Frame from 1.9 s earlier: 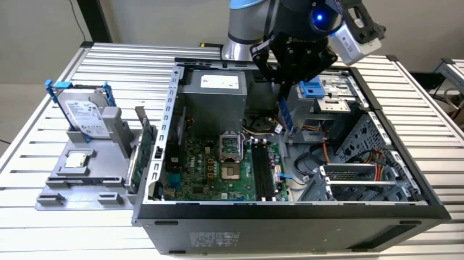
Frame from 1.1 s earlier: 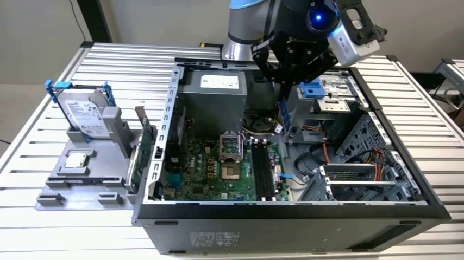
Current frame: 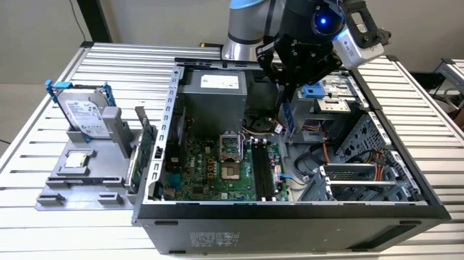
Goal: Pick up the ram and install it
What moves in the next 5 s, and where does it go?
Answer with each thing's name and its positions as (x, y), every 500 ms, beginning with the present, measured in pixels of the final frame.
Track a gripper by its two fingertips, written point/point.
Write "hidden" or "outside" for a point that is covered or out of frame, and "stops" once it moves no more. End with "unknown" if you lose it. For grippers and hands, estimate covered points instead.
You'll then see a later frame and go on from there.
blue RAM stick: (286, 110) (287, 112) (287, 114) (287, 115) (286, 115) (286, 117) (286, 118) (285, 120) (285, 122) stops
gripper: (285, 100)/(285, 100) (286, 102)/(286, 102) (285, 104)/(285, 104) (285, 104)/(285, 104) (285, 105)/(285, 105) (284, 107)/(284, 107) (284, 109)/(284, 109) (283, 111)/(283, 111) (282, 112)/(282, 112) stops

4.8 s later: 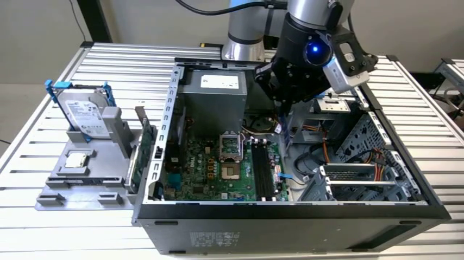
blue RAM stick: (283, 124) (283, 126) (282, 127) (282, 129) (282, 130) (281, 131) (281, 133) (280, 134) stops
gripper: (282, 114)/(282, 114) (281, 116)/(281, 116) (281, 117)/(281, 117) (280, 118)/(280, 118) (280, 119)/(280, 119) (279, 120)/(279, 120) (279, 122)/(279, 122) (279, 123)/(279, 123) stops

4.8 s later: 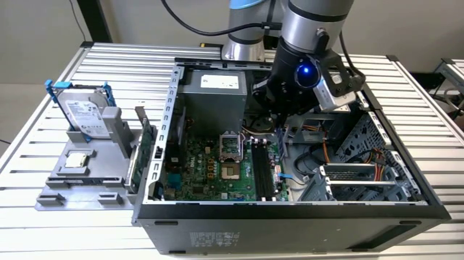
blue RAM stick: (279, 136) (279, 137) (278, 139) (278, 140) (278, 140) (277, 141) (277, 142) (276, 143) (276, 145) (275, 147) (275, 149)
gripper: (278, 125)/(278, 125) (277, 127)/(277, 127) (277, 128)/(277, 128) (276, 128)/(276, 128) (276, 129)/(276, 129) (276, 130)/(276, 130) (275, 131)/(275, 131) (275, 132)/(275, 132) (274, 135)/(274, 135) (274, 137)/(274, 137) (273, 140)/(273, 140)

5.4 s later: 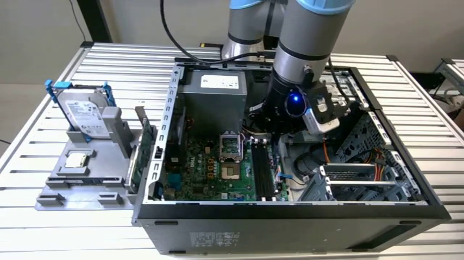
blue RAM stick: (274, 150) (274, 153) (274, 155) (275, 157) (274, 160) (274, 161) (273, 162) stops
gripper: (273, 143)/(273, 143) (272, 145)/(272, 145) (272, 148)/(272, 148) (273, 151)/(273, 151) (274, 155)/(274, 155) (272, 156)/(272, 156) (271, 156)/(271, 156) stops

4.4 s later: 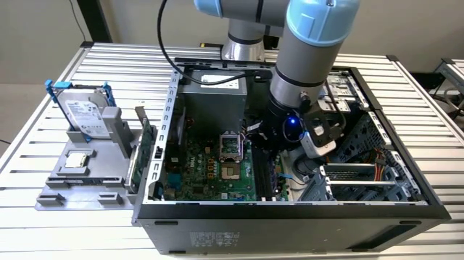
gripper: (270, 158)/(270, 158) (269, 159)/(269, 159) (269, 158)/(269, 158) (269, 158)/(269, 158) (269, 159)/(269, 159) (269, 159)/(269, 159) (269, 159)/(269, 159) (268, 161)/(268, 161) (268, 161)/(268, 161) (288, 157)/(250, 157) (290, 153)/(251, 152)

